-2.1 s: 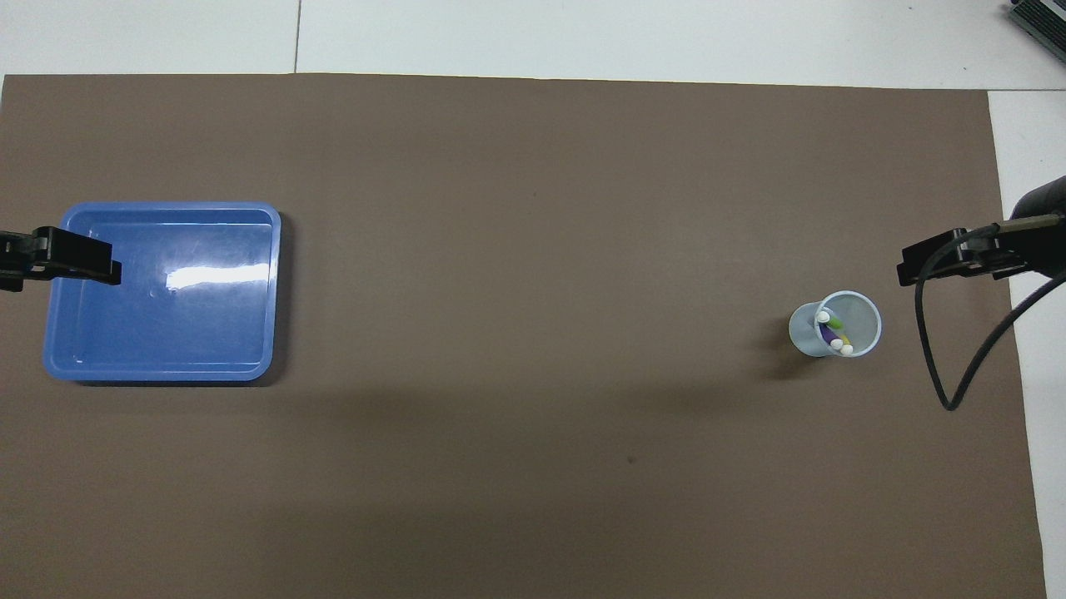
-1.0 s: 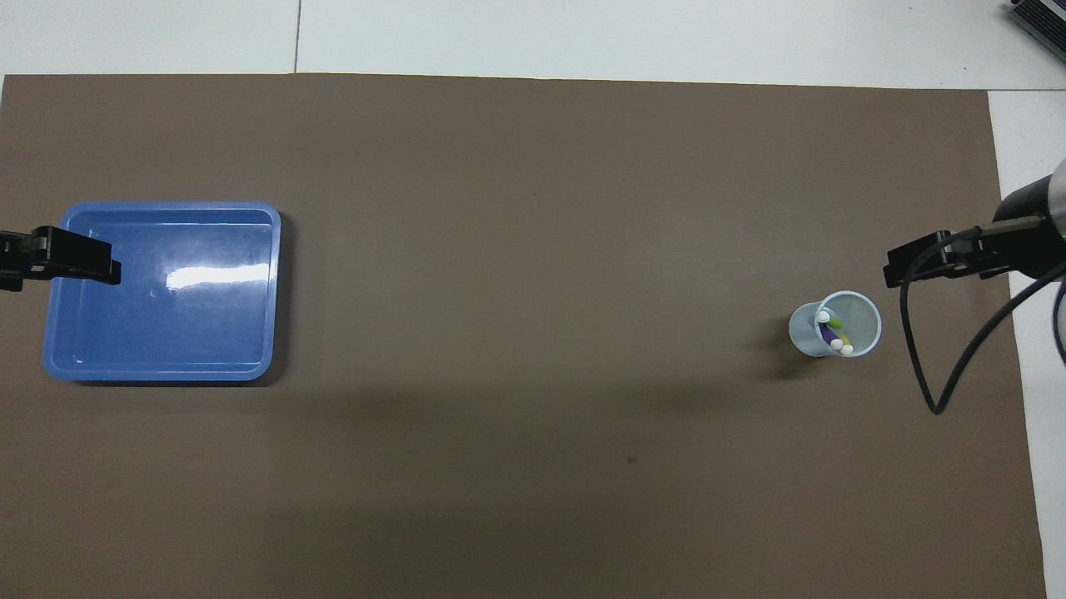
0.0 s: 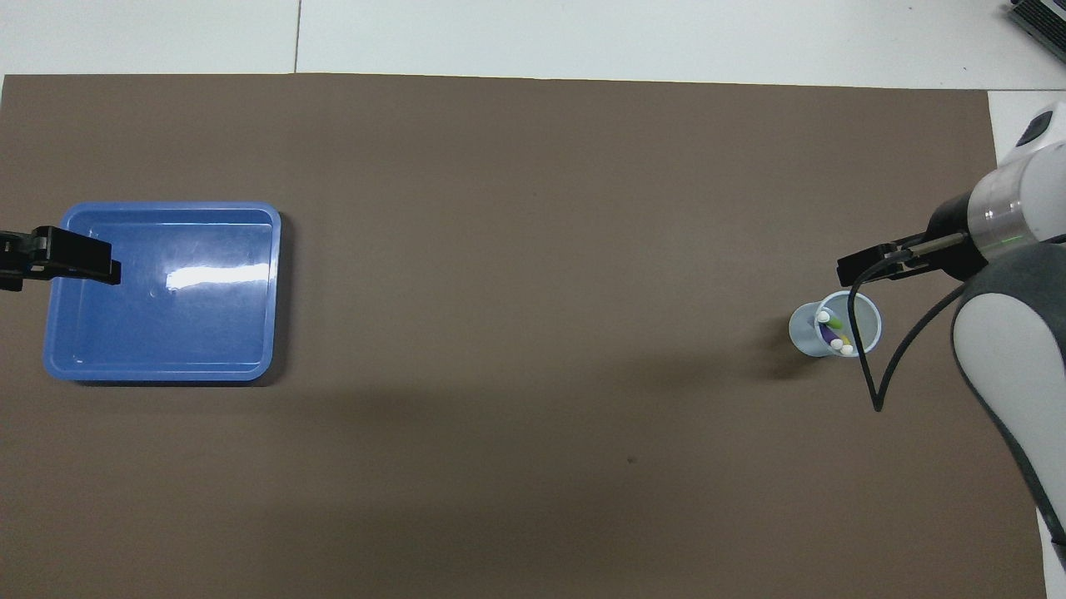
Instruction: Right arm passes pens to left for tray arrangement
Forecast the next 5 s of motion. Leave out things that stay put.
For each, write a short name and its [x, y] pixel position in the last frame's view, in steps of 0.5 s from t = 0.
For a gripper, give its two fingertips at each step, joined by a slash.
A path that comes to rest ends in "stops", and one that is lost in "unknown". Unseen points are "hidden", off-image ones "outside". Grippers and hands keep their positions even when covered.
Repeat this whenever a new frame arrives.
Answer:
green pen: [831, 323] [831, 323] [831, 323] [831, 323] [831, 323] [831, 323] [831, 325] [834, 326] [841, 322] [838, 308] [764, 281]
robot's left gripper: [109, 272]/[15, 279] [108, 268]/[14, 276] [124, 263]/[35, 271] [155, 274]/[73, 289] [198, 296]/[124, 318] [232, 323]/[166, 354] [255, 323]/[201, 363] [319, 305]/[277, 353] [376, 290]/[350, 346] [413, 269]/[405, 331] [428, 263]/[428, 327]
robot's right gripper: [919, 258]/[841, 275] [879, 270]/[810, 286] [849, 278]/[792, 294] [835, 292]/[797, 302] [837, 299]/[799, 310] [835, 310]/[805, 317] [833, 314]/[808, 321] [837, 312]/[823, 315] [854, 310]/[843, 314] [880, 289]/[868, 294] [804, 266]/[791, 270]

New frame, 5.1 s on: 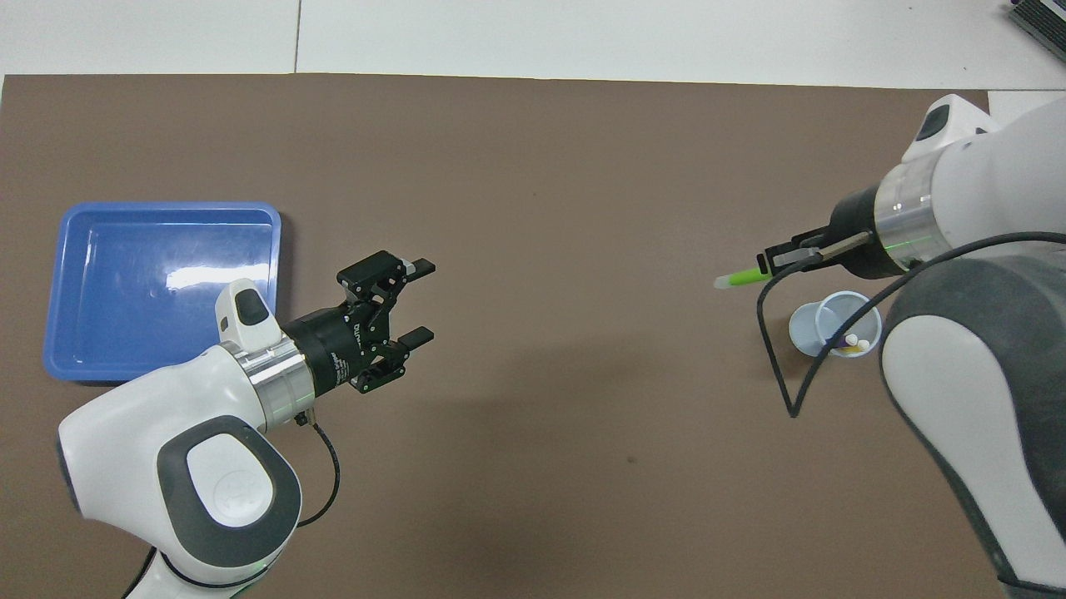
green pen: [751, 276] [630, 249] [509, 247] [448, 251] [441, 253] [441, 253] [441, 255] [441, 258] [440, 258] [433, 266] [342, 312]
robot's left gripper: [426, 263]/[427, 326] [425, 259]/[430, 324] [432, 226]/[449, 300] [449, 224]/[467, 293] [453, 222]/[469, 283] [453, 223]/[467, 271] [455, 236]/[459, 250] [452, 239]/[456, 253] [449, 238]/[453, 252] [432, 260]/[431, 273] [358, 326]/[348, 334]
robot's right gripper: [779, 260]/[766, 264] [619, 229]/[605, 227] [517, 237]/[505, 233] [473, 253]/[460, 249] [475, 252]/[462, 248] [475, 252]/[462, 248] [476, 255]/[463, 251] [471, 252]/[471, 252] [493, 258]/[452, 244] [548, 253]/[477, 233] [711, 253]/[639, 267]

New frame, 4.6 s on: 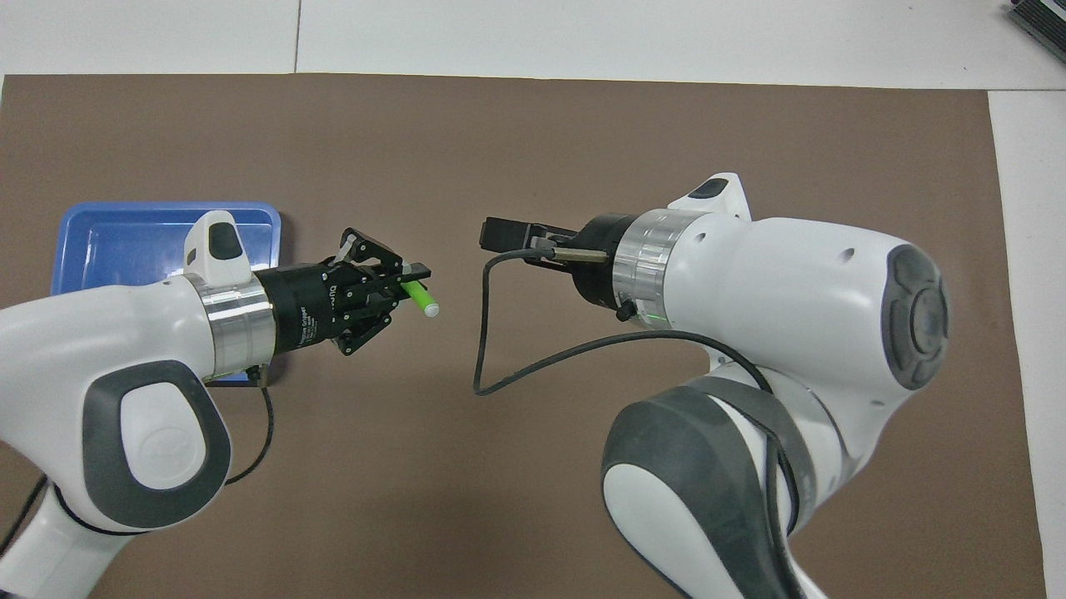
green pen: [411, 288] [332, 315] [253, 341] [180, 331] [191, 319] [204, 311] [210, 306] [209, 306] [204, 306] [214, 307] [217, 307]
yellow pen: hidden hidden hidden hidden hidden hidden hidden hidden [844, 323] [842, 292] [741, 274]
purple pen: hidden hidden [838, 341] [838, 341] [838, 341] hidden hidden [833, 312] [840, 324] stops
robot's left gripper: [421, 269]/[418, 282] [351, 333]/[341, 340] [270, 343]/[256, 344] [192, 337]/[178, 335] [202, 323]/[189, 323] [213, 314]/[201, 314] [222, 311]/[211, 310] [223, 309]/[209, 307] [237, 303]/[199, 302] [240, 293]/[197, 294] [226, 260]/[164, 265]
robot's right gripper: [563, 252]/[491, 236] [738, 249]/[666, 268] [858, 254]/[794, 289] [896, 304]/[844, 326] [883, 332]/[832, 343] [870, 341]/[833, 349] [858, 345]/[846, 347] [858, 345]/[847, 347] [873, 326]/[860, 329] [873, 284]/[859, 289] [762, 280]/[749, 281]

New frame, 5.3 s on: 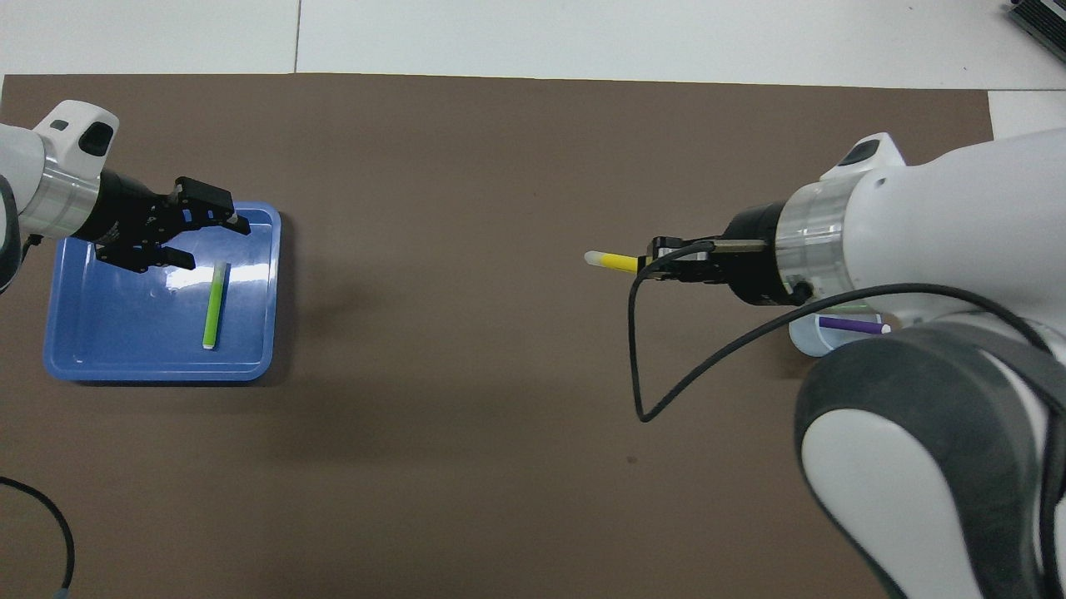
yellow pen: [625, 263] [509, 273] [446, 289] [418, 296] stops
robot's left gripper: [242, 229]/[189, 261] [276, 170]/[257, 240] [301, 142]/[301, 224] [371, 184]/[367, 264] [395, 194]/[396, 273] [400, 204]/[401, 282] [386, 227]/[384, 304] [397, 235]/[397, 312] [423, 247]/[422, 315] [432, 271]/[427, 321] [428, 294]/[425, 311]
robot's right gripper: [661, 270]/[648, 268] [534, 287]/[521, 284] [454, 309]/[441, 305] [442, 313]/[429, 309] [443, 313]/[431, 308] [448, 313]/[435, 309] stops

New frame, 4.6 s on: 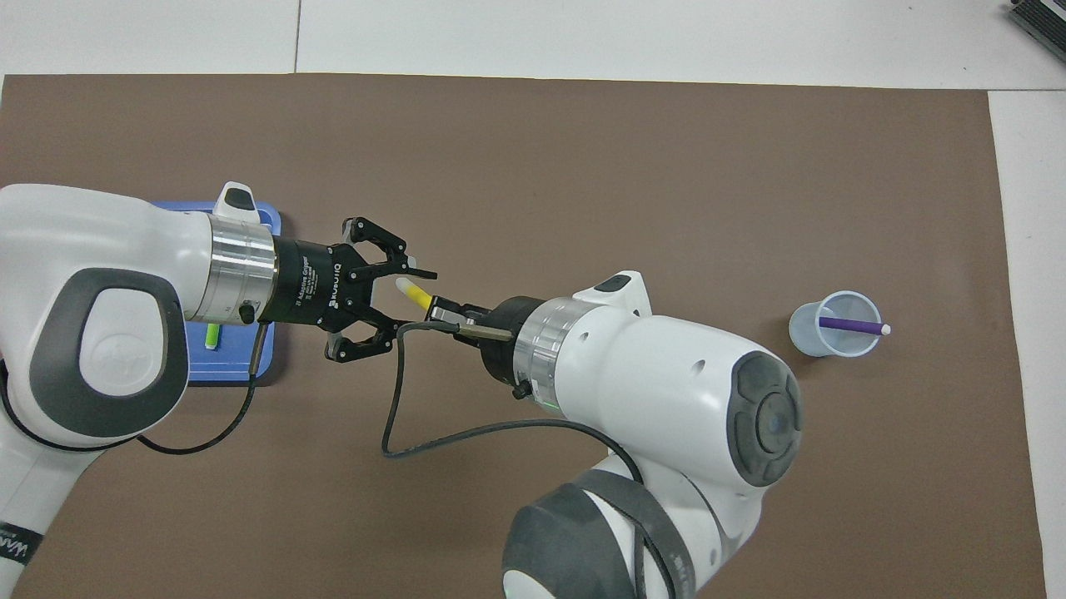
yellow pen: [425, 299] [420, 302] [416, 305] [412, 311] [376, 329] [281, 337] [157, 329] [126, 310] [130, 302] [149, 308] [164, 314]
robot's left gripper: [429, 274]/[423, 323] [428, 295]/[425, 311] [426, 296]/[423, 312] [423, 303]/[419, 318] [379, 319]/[373, 332] [289, 329]/[278, 337] [164, 326]/[150, 327] [124, 307]/[111, 307] [135, 300]/[122, 299] [161, 312]/[149, 312] [168, 312]/[156, 312]
robot's right gripper: [448, 317]/[435, 313] [454, 314]/[441, 310] [452, 315]/[439, 311] [467, 316]/[428, 303] [593, 284]/[519, 274] [777, 239]/[708, 258] [893, 271]/[834, 298] [888, 316]/[845, 334] [893, 324]/[857, 339] [887, 331]/[859, 342] [886, 331]/[873, 336]

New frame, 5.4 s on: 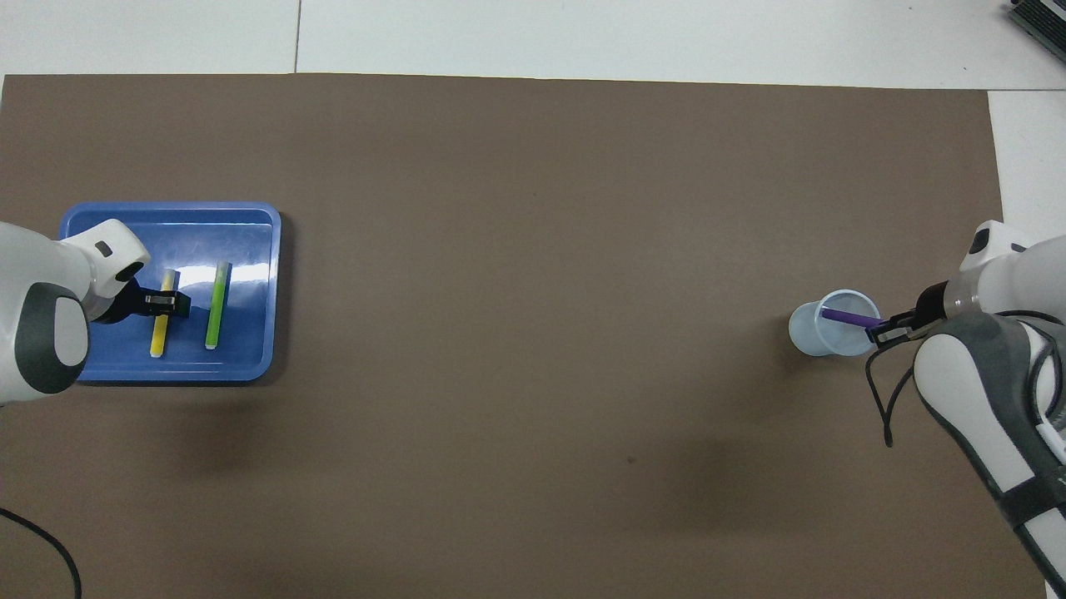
purple pen: [849, 318] [851, 305] [813, 283] [656, 274] [497, 267] [429, 276] [383, 284] [382, 286] [385, 282] [390, 275] [390, 273]
robot's left gripper: [182, 310]/[144, 309] [171, 287]/[121, 290] [177, 259]/[121, 277] [223, 218]/[182, 269] [261, 183]/[245, 256] [284, 194]/[286, 272] [344, 236]/[346, 314] [368, 230]/[375, 309] [383, 246]/[388, 294] [387, 264]/[389, 279] [388, 264]/[389, 280]
robot's right gripper: [885, 330]/[873, 335] [887, 304]/[875, 309] [841, 272]/[829, 279] [671, 268]/[657, 269] [515, 270]/[501, 265] [439, 285]/[425, 278] [413, 297]/[398, 291] [414, 297]/[399, 290] [414, 296]/[400, 289] [409, 291]/[408, 291] [417, 287]/[411, 284]

